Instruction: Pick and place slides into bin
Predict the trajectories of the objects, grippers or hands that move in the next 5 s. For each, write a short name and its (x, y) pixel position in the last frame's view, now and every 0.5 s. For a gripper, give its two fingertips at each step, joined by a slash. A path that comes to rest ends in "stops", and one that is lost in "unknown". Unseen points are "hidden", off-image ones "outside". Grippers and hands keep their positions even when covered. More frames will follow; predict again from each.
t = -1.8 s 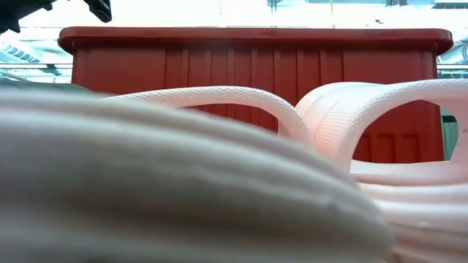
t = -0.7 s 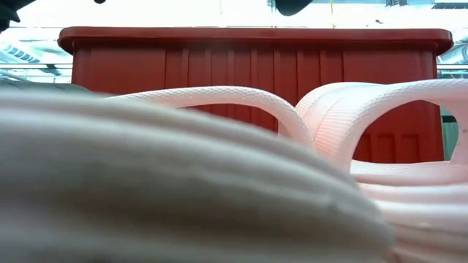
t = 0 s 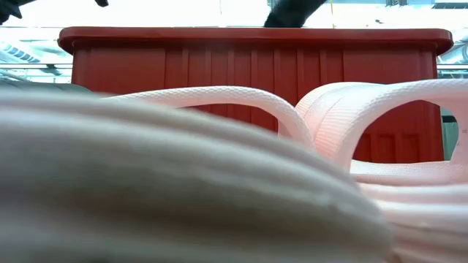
right gripper: (269, 42)/(278, 44) (293, 62)/(303, 62) (307, 73)/(319, 73) outside outside outside outside outside outside outside outside

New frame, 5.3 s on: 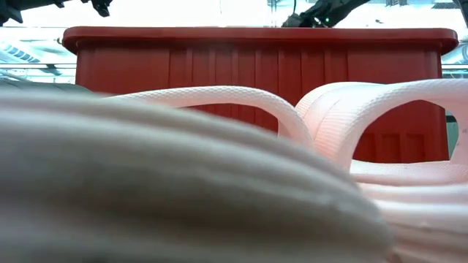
right gripper: (267, 70)/(274, 79) (220, 39)/(223, 51) (206, 10)/(206, 24) (222, 9)/(221, 12) (242, 11)/(240, 2) (264, 25)/(257, 8) (289, 49)/(297, 25) (314, 74)/(340, 44) (338, 97)/(381, 61) (355, 126)/(393, 77) (368, 142)/(403, 92)

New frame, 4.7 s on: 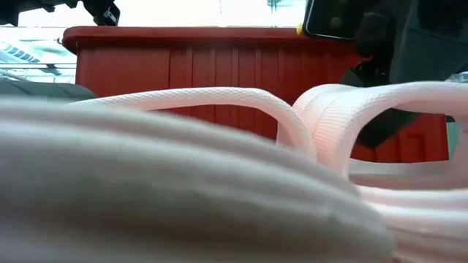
pink slide sandal: (393, 172) (394, 169) (398, 163) (396, 125) (342, 52) hidden hidden (301, 13) (301, 15) hidden hidden
right gripper: (366, 146)/(399, 92) (370, 140)/(405, 92) (389, 127)/(440, 85) (393, 81)/(444, 34) outside outside outside (295, 7)/(303, 9) (291, 12)/(300, 13) (292, 36)/(301, 38) outside

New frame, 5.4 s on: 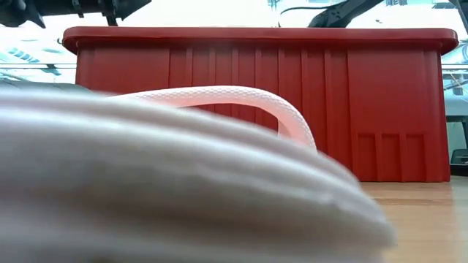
left gripper: (151, 1)/(145, 0) (152, 6)/(148, 0) (153, 8)/(151, 0) stops

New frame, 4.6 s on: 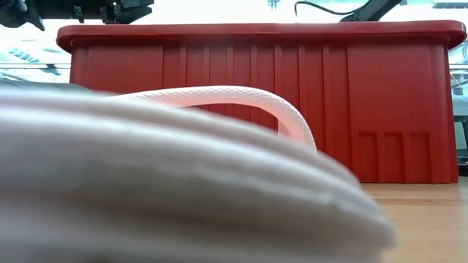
left gripper: (152, 10)/(154, 1) (152, 10)/(154, 1) (152, 10)/(154, 1) (152, 10)/(154, 1) (152, 7)/(150, 1) (151, 3)/(147, 0) (151, 1)/(146, 0) outside outside outside outside
right gripper: outside outside outside outside outside outside (252, 21)/(253, 29) (250, 0)/(248, 3) outside outside outside

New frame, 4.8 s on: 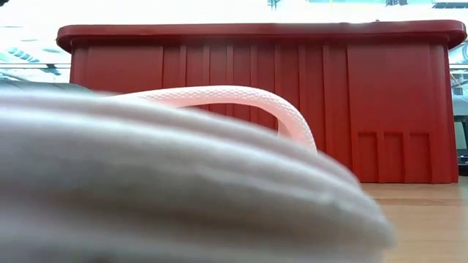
pink slide sandal: (183, 180) (183, 180) (183, 180) (183, 180) (183, 177) (183, 172) (183, 167) (193, 109) (211, 15) hidden hidden
right gripper: outside outside (217, 42)/(273, 77) (217, 49)/(229, 92) (225, 56)/(216, 104) (238, 63)/(232, 113) (251, 69)/(248, 122) outside outside outside outside

